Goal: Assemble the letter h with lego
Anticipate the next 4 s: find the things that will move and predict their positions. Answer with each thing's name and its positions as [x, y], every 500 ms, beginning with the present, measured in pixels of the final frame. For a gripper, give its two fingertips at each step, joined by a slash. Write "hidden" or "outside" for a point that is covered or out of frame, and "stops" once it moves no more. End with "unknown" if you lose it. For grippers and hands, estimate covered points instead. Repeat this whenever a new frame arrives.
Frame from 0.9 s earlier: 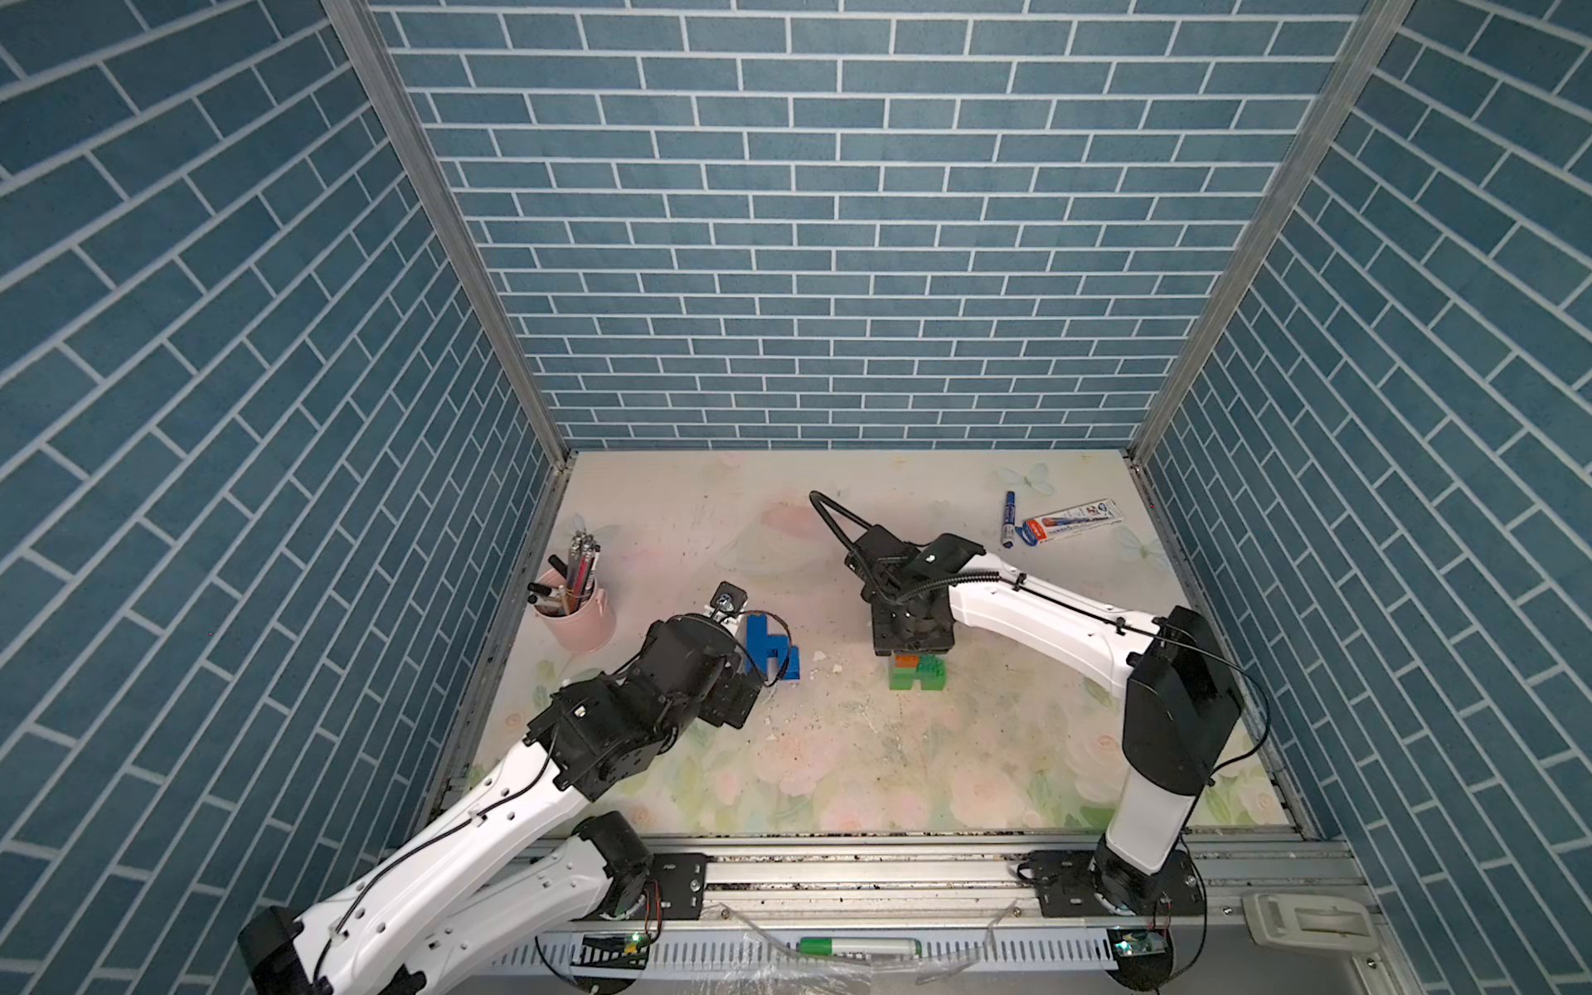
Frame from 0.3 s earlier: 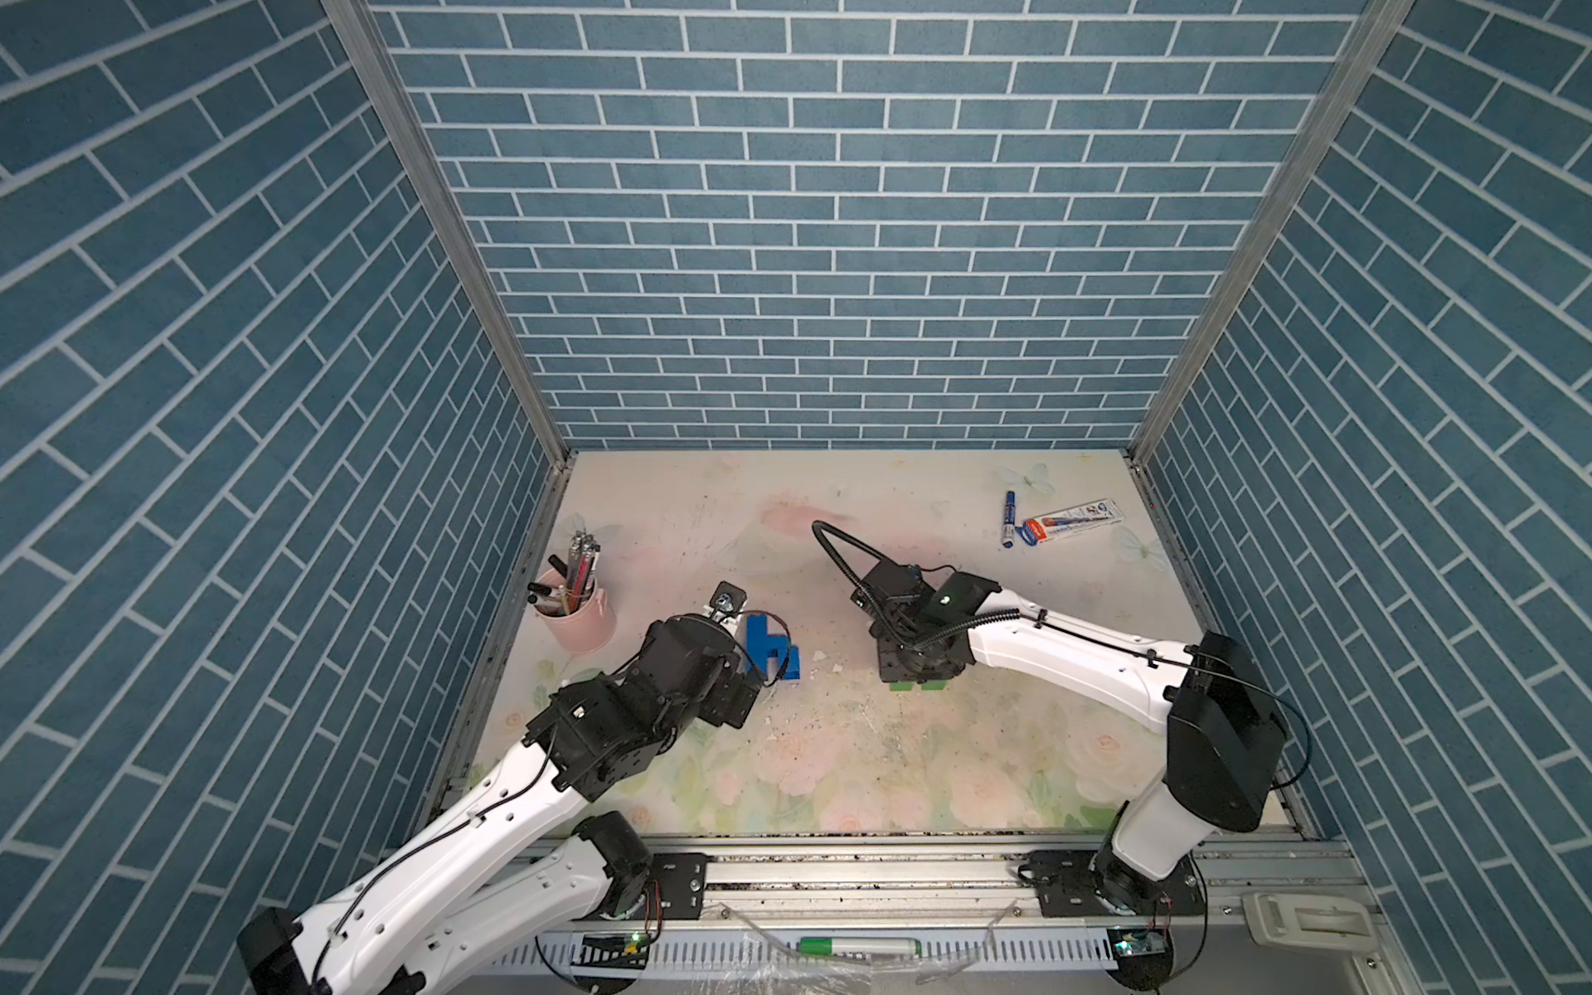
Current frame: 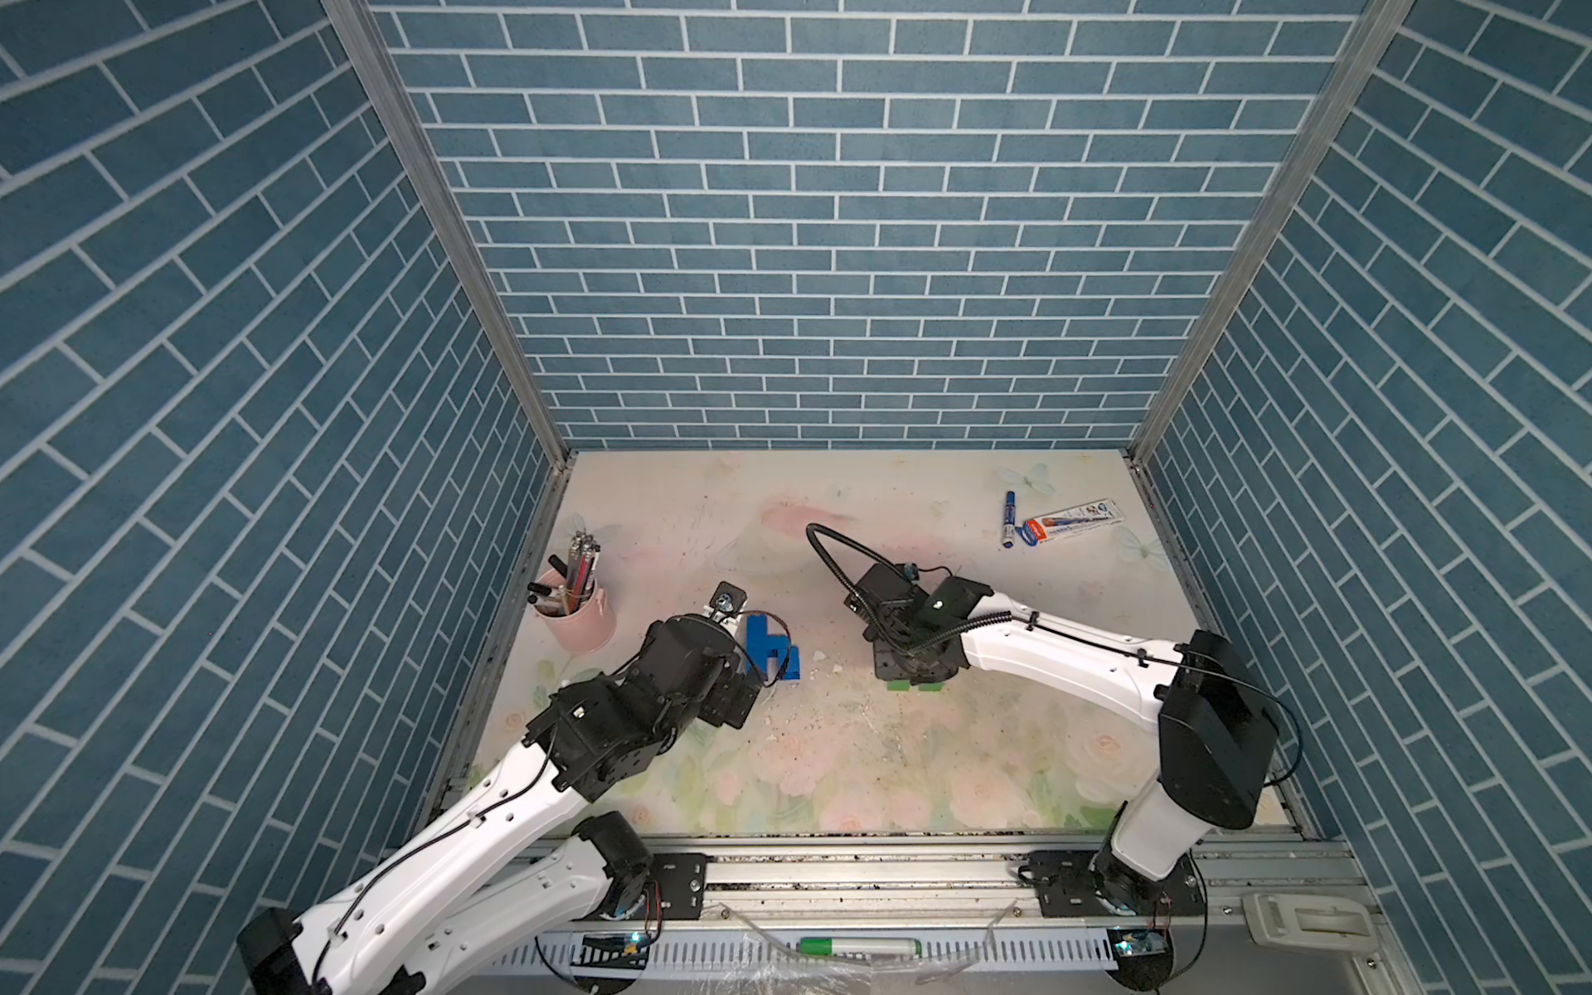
green lego h with orange top brick: [915, 664] [918, 667] [935, 701] [946, 740] stops
robot's left gripper: [688, 635]/[753, 669] [688, 635]/[753, 669] [688, 636]/[753, 669] [690, 637]/[755, 671] [691, 637]/[755, 671] [691, 637]/[755, 671] [654, 625]/[725, 646] [587, 617]/[656, 607] [601, 611]/[662, 603]
robot's right gripper: [890, 659]/[915, 658] [895, 661]/[917, 660] [912, 678]/[935, 678] [921, 718]/[944, 717] [920, 721]/[943, 720] [913, 715]/[951, 711] [982, 568]/[1052, 563] [1095, 612]/[1162, 631] [1078, 588]/[1141, 604]

